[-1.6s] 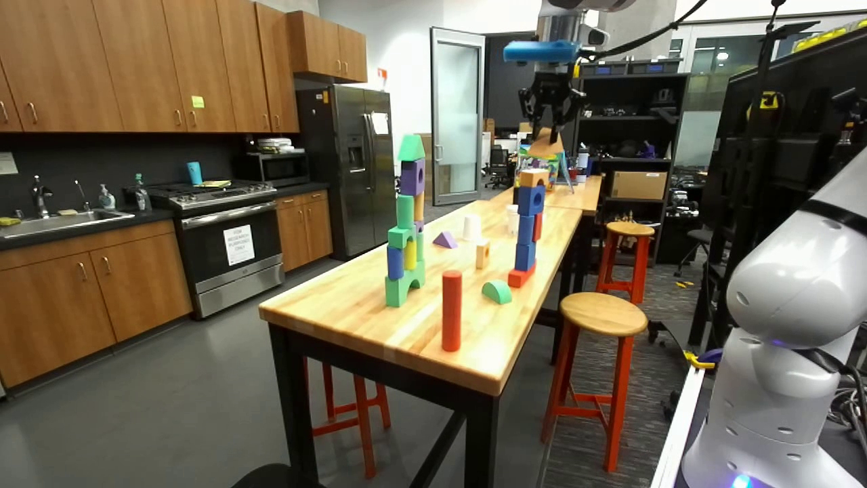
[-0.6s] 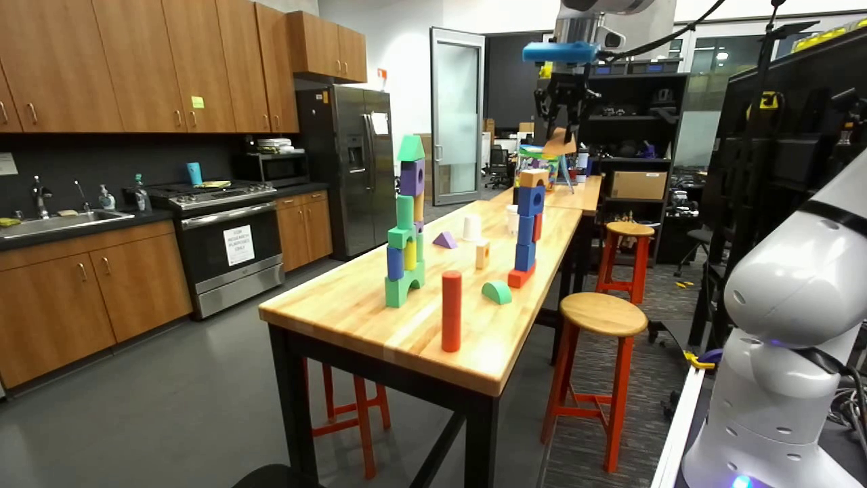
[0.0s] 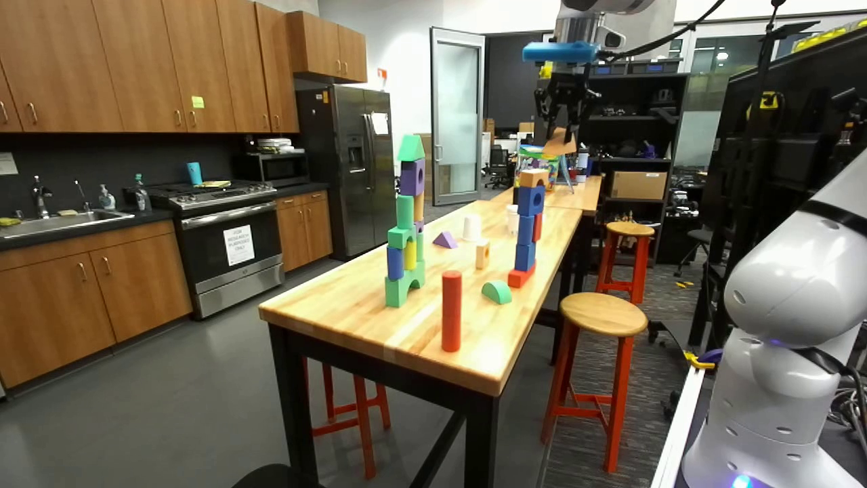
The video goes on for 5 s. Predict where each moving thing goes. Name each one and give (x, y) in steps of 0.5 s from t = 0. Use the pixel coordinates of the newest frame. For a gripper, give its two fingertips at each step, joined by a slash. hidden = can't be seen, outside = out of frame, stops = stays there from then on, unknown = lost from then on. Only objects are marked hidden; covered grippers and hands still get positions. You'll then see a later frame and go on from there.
orange triangular block: (559, 142) (562, 137) (565, 130) (562, 123) (551, 123) (544, 126) (542, 128) (541, 131) (538, 135) stops
gripper: (565, 144)/(549, 142) (565, 144)/(550, 141) (572, 131)/(556, 128) (572, 122)/(556, 122) (558, 124)/(542, 124) (552, 125)/(536, 125) (551, 128)/(535, 127) (548, 132)/(532, 132) (545, 136)/(530, 136) (542, 140)/(526, 139) (538, 141)/(524, 140)

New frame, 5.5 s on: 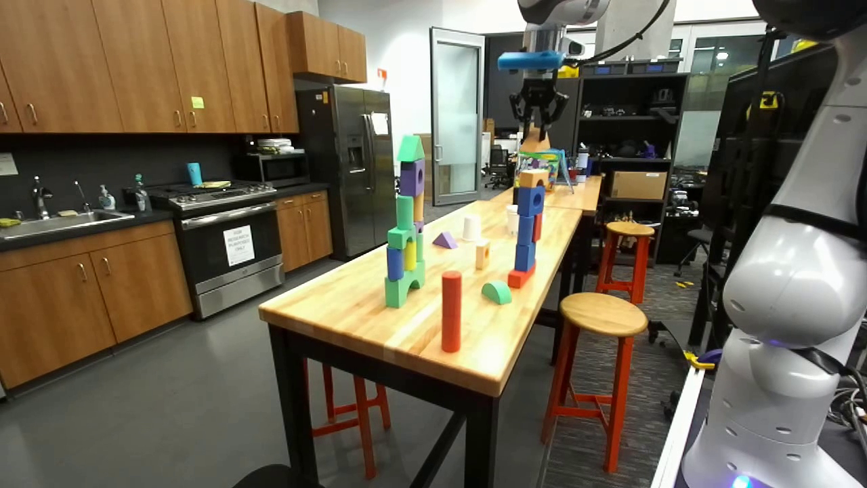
orange triangular block: (535, 142) (535, 146) (534, 146) (533, 151) (535, 153) (536, 153) (536, 154) (535, 156) stops
gripper: (541, 141)/(526, 140) (541, 146)/(527, 144) (540, 145)/(526, 144) (539, 149)/(525, 148) (541, 152)/(527, 151) (542, 152)/(528, 151) (541, 153)/(527, 152) (539, 155)/(526, 154) stops

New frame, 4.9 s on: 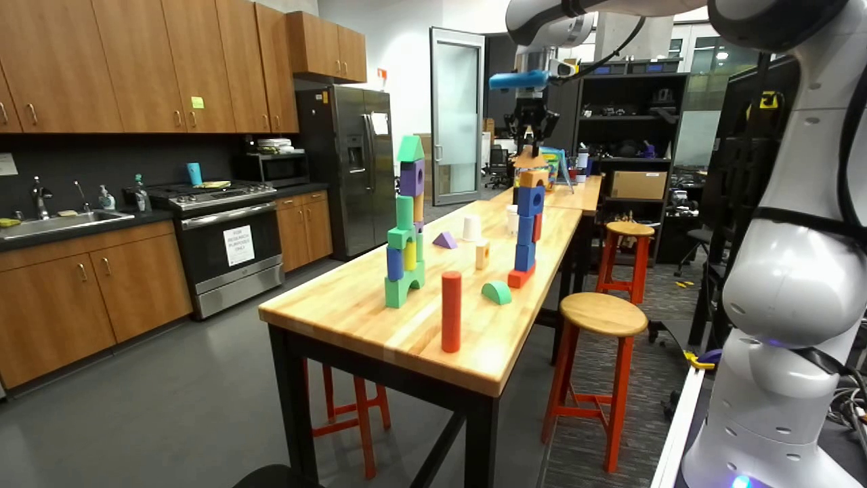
gripper: (534, 158)/(521, 157) (535, 159)/(522, 158) (536, 160)/(523, 159) (537, 160)/(524, 159) (537, 160)/(524, 159) (541, 159)/(522, 158) (542, 159)/(521, 157) (549, 150)/(517, 148) (565, 123)/(527, 123) (574, 113)/(536, 115) (576, 112)/(538, 116)

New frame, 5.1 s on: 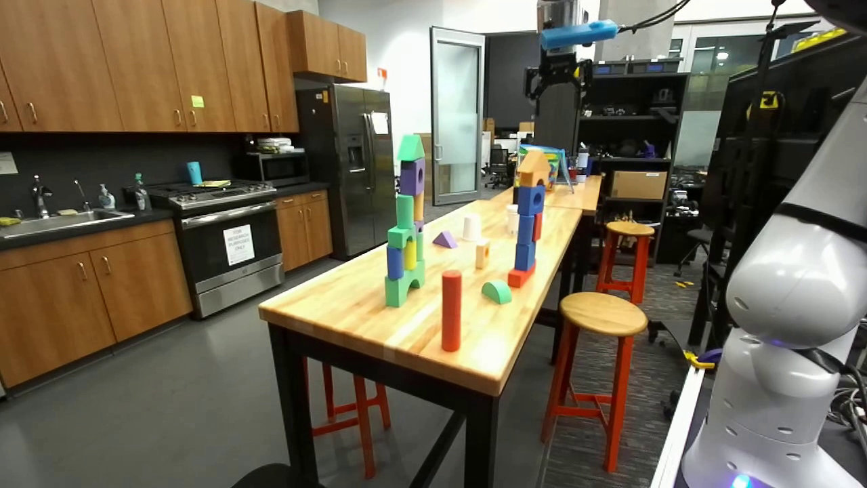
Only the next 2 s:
gripper: (575, 111)/(538, 117) (568, 107)/(539, 117) (560, 109)/(535, 119) (553, 112)/(533, 123) (540, 117)/(528, 128)

